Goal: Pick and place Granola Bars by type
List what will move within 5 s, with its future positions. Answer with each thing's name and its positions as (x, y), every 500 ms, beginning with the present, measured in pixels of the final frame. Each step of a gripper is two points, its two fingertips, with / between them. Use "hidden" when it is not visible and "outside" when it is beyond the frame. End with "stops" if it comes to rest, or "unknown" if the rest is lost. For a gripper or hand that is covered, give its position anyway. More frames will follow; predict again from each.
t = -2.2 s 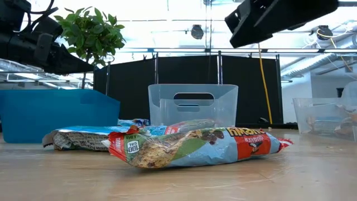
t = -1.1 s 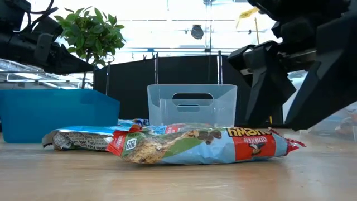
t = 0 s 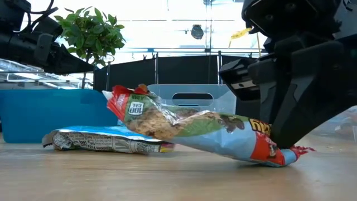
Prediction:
red and light blue Chewy granola bar: (205, 131) (225, 83) (245, 36) (248, 13) (233, 17) (227, 32) (213, 48) (199, 64) (192, 83) (189, 95) (192, 94)
clear plastic bin: (192, 113) (192, 113) (192, 113) (192, 113) (192, 113) (192, 113) (192, 113) (192, 113) (195, 113) (197, 113) (201, 112)
robot's right gripper: (272, 148)/(269, 147) (281, 119)/(281, 119) (284, 57)/(284, 57) (266, 29)/(266, 29) (239, 33)/(239, 33) (238, 43)/(238, 43) (227, 41)/(227, 41) (219, 68)/(219, 68) (208, 92)/(208, 92) (210, 100)/(210, 100) (211, 100)/(211, 100)

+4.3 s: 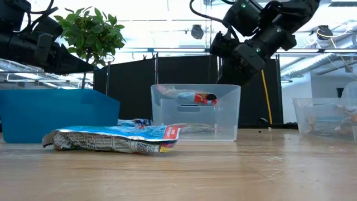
red and light blue Chewy granola bar: (189, 95) (191, 94) (193, 94) (196, 97) (198, 100) (199, 103) (203, 113) (204, 117) stops
clear plastic bin: (196, 113) (200, 113) (203, 112) stops
granola bar with red-tipped wrapper: (190, 128) (193, 128) (196, 128) stops
robot's left gripper: (93, 69)/(93, 68) (93, 69)/(93, 68) (93, 69)/(93, 68) (93, 69)/(93, 68) (93, 69)/(93, 68) (93, 69)/(93, 68) (93, 69)/(93, 68) (93, 69)/(93, 68) (95, 58)/(95, 56) (95, 57)/(95, 53) (123, 54)/(119, 52)
robot's right gripper: (209, 98)/(209, 98) (213, 103)/(213, 103) (210, 97)/(210, 97) (217, 96)/(217, 96) (220, 98)/(220, 98) (220, 99)/(220, 99) (213, 85)/(212, 86) (226, 49)/(224, 52) (254, 45)/(251, 48) (264, 36)/(259, 40) (264, 36)/(259, 40)

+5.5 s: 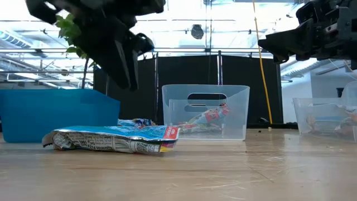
bright blue granola bar with red label: (112, 139) (112, 139) (112, 139) (107, 141) (110, 133) (114, 123) (117, 112) (135, 89) (157, 62) (178, 36) (189, 52)
robot's left gripper: (135, 89)/(128, 88) (140, 90)/(138, 85) (119, 125)/(105, 123) (107, 132)/(77, 124) (102, 147)/(74, 144) (111, 145)/(94, 145) (103, 138)/(102, 138) (145, 4)/(144, 4) (160, 11)/(160, 11) (184, 42)/(184, 41) (197, 55)/(197, 55)
robot's right gripper: (264, 38)/(259, 42) (264, 38)/(259, 42) (264, 38)/(259, 42) (264, 38)/(259, 43) (264, 38)/(259, 43) (264, 39)/(259, 43) (264, 41)/(259, 46) (264, 44)/(259, 48) (264, 45)/(259, 49) (263, 47)/(258, 51) (262, 48)/(257, 52)

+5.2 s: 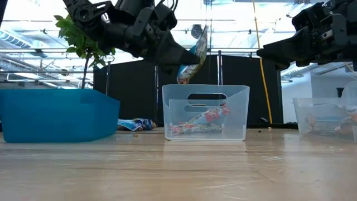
bright blue granola bar with red label: (194, 58) (197, 60) (196, 60) (197, 63) (202, 81) (209, 93) (216, 105) (221, 114) stops
blue plastic bin: (59, 116) (59, 116) (59, 116) (59, 116) (59, 116) (59, 116) (59, 116) (59, 115) (64, 115) (68, 114) (83, 111)
robot's left gripper: (199, 63)/(199, 62) (202, 64)/(202, 62) (202, 64)/(202, 64) (202, 65)/(202, 61) (202, 67)/(203, 60) (180, 66)/(182, 65) (122, 78)/(126, 80) (130, 99)/(131, 101) (139, 114)/(138, 119) (139, 120)/(137, 125) (137, 121)/(137, 126)

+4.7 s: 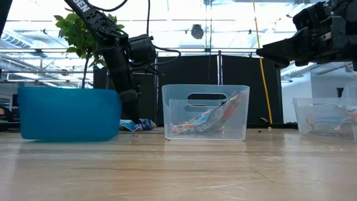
dark blue Chewy granola bar: (139, 124) hidden hidden hidden hidden hidden (120, 17) (103, 36) (88, 77) (93, 84) hidden
blue plastic bin: (69, 114) (92, 110) (111, 108) (111, 115) stops
robot's left gripper: (138, 120)/(137, 125) (137, 126)/(137, 129) (137, 126)/(137, 126) (140, 114)/(140, 114) (142, 78)/(142, 78) (143, 27)/(143, 26) outside (113, 5)/(114, 4) (97, 67)/(98, 67) (100, 79)/(100, 78) (100, 80)/(101, 77)

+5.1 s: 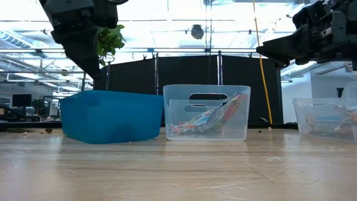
blue and white granola bar: hidden hidden hidden hidden hidden hidden hidden hidden (142, 50) (117, 34) (104, 70)
robot's left gripper: (101, 80)/(101, 77) (132, 49)/(134, 54) (128, 69)/(131, 72) (130, 95)/(128, 100) (145, 113)/(141, 121) (146, 119)/(141, 127) (144, 123)/(144, 124) (147, 118)/(147, 118) (154, 65)/(154, 65) (122, 22)/(122, 22) (111, 58)/(111, 58)

